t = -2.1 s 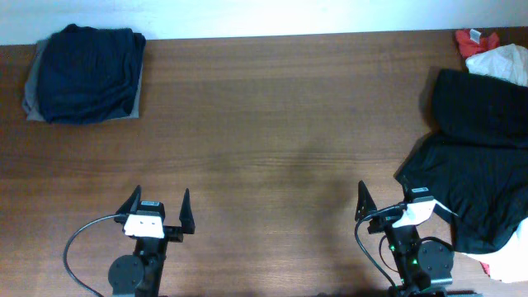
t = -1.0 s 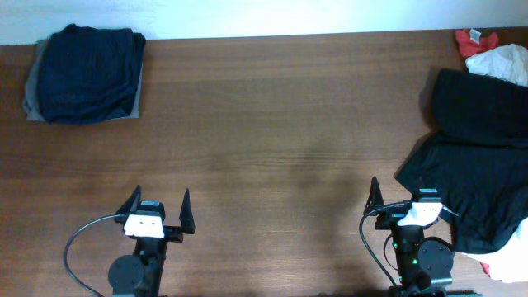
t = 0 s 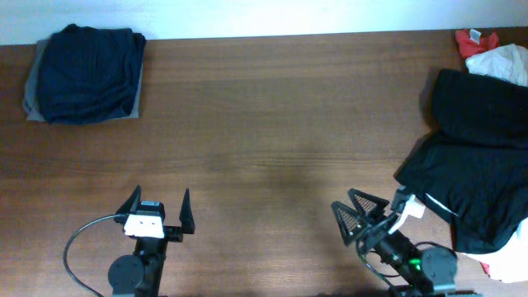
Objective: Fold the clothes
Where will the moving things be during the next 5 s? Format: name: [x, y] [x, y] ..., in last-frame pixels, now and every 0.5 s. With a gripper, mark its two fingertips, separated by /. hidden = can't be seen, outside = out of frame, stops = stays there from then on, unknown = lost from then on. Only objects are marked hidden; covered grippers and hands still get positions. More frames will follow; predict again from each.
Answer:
black shorts: [479, 162] [479, 162] [479, 162] [479, 162] [479, 162] [479, 162] [411, 157] [343, 152] [290, 155] [273, 161] [275, 158]
robot's right gripper: [336, 203]/[351, 190] [375, 177]/[400, 157] [419, 53]/[470, 69] [426, 78]/[469, 83] [423, 111]/[459, 109] [459, 120]/[461, 120] [470, 95]/[470, 95] [358, 55]/[359, 55] [211, 126]/[246, 105] [276, 120]/[323, 108] [351, 171]/[405, 172]

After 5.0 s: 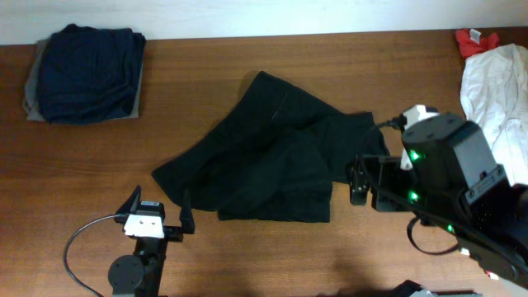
black shorts: [275, 158] [275, 158] [276, 158] [278, 159] [286, 160] [290, 161] stops
robot's right gripper: [350, 167]/[404, 168] [325, 193]/[371, 198] [308, 197]/[342, 200] [324, 203]/[344, 206] [350, 209]/[350, 209] [378, 151]/[421, 163] [318, 208]/[356, 211] [282, 237]/[316, 228] [302, 235]/[328, 231] [314, 227]/[314, 227] [351, 230]/[352, 230]

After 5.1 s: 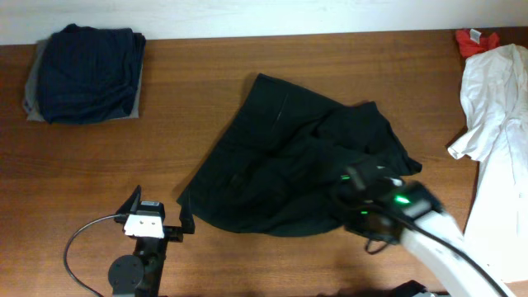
black shorts: [294, 163] [311, 170] [318, 177] [318, 177] [318, 177] [318, 177] [318, 177] [318, 177] [318, 177] [285, 163] [253, 150]
robot's left gripper: [139, 187]/[184, 189] [139, 187]/[184, 189] [146, 186]/[190, 191] [184, 184]/[221, 211] [177, 149]/[216, 162] [220, 139]/[255, 156] [210, 147]/[245, 153] [218, 157]/[249, 163] [226, 159]/[241, 163] [227, 154]/[227, 154] [149, 156]/[167, 149]
robot's right gripper: [366, 224]/[366, 225] [386, 210]/[421, 230] [374, 206]/[414, 227] [362, 206]/[400, 225] [358, 200]/[395, 218] [354, 173]/[389, 191] stops

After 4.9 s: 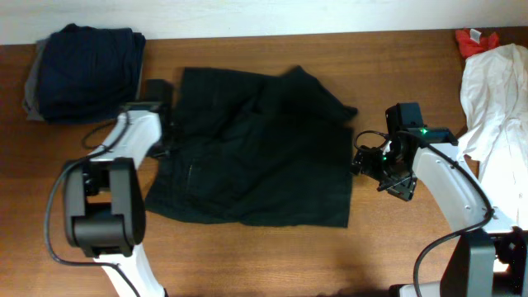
black shorts: [255, 151] [250, 148] [250, 148] [253, 150] [261, 154] [270, 163] [277, 171] [282, 175] stops
robot's left gripper: [167, 149]/[172, 148] [144, 162]/[169, 152] [122, 163]/[163, 144] [130, 181]/[169, 163] [129, 179]/[168, 161] [129, 179]/[168, 161] [135, 173]/[173, 155] [177, 146]/[213, 136] [183, 149]/[210, 144] [171, 146]/[199, 140] [170, 146]/[198, 140]
robot's right gripper: [354, 173]/[389, 191] [354, 173]/[389, 191] [336, 169]/[369, 187] [328, 202]/[355, 215] [359, 215]/[359, 215] [381, 216]/[381, 216] [368, 225]/[404, 245] [332, 202]/[373, 214] [295, 138]/[333, 137] [285, 132]/[309, 128] [265, 149]/[290, 138]

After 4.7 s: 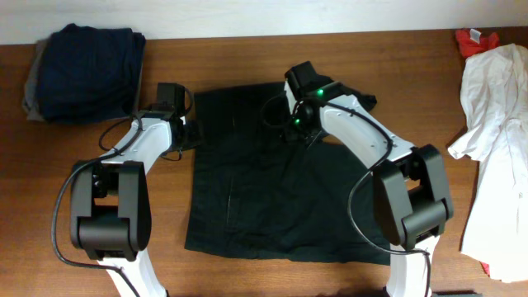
black shorts: [282, 175] [282, 175] [296, 180] [296, 180] [296, 180] [296, 180] [294, 179] [282, 176] [268, 175] [268, 175] [279, 174]
robot's left gripper: [170, 146]/[198, 139] [170, 146]/[198, 140] [169, 146]/[197, 140] [180, 152]/[208, 146] [208, 150]/[234, 149] [210, 147]/[238, 147] [233, 160]/[245, 161] [176, 164]/[178, 163] [149, 175]/[184, 160] stops
robot's right gripper: [280, 136]/[303, 131] [279, 146]/[284, 144] [326, 144]/[334, 143] [310, 149]/[349, 141] [310, 153]/[348, 145] [307, 153]/[345, 146] [300, 155]/[338, 150] [312, 147]/[350, 145] [344, 111]/[382, 112] [342, 115]/[374, 111] [370, 121]/[371, 121]

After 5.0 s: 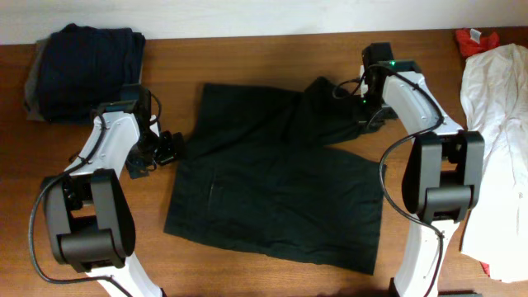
black shorts: [279, 174] [293, 175] stops
robot's left gripper: [149, 173]/[184, 159] [173, 155]/[206, 144] [154, 157]/[194, 149] [154, 192]/[193, 181] [159, 196]/[195, 186] [162, 198]/[196, 190] [163, 198]/[194, 191] [163, 198]/[194, 191] [170, 196]/[185, 192] [173, 196]/[186, 193] [170, 206]/[205, 199]
robot's right gripper: [370, 121]/[371, 121] [389, 118]/[394, 118] [392, 112]/[436, 126] [367, 203]/[411, 222] [366, 227]/[401, 253] [355, 232]/[385, 258] [359, 228]/[383, 261] [367, 228]/[397, 256] [372, 234]/[375, 236] [375, 240]/[375, 241] [375, 239]/[375, 239]

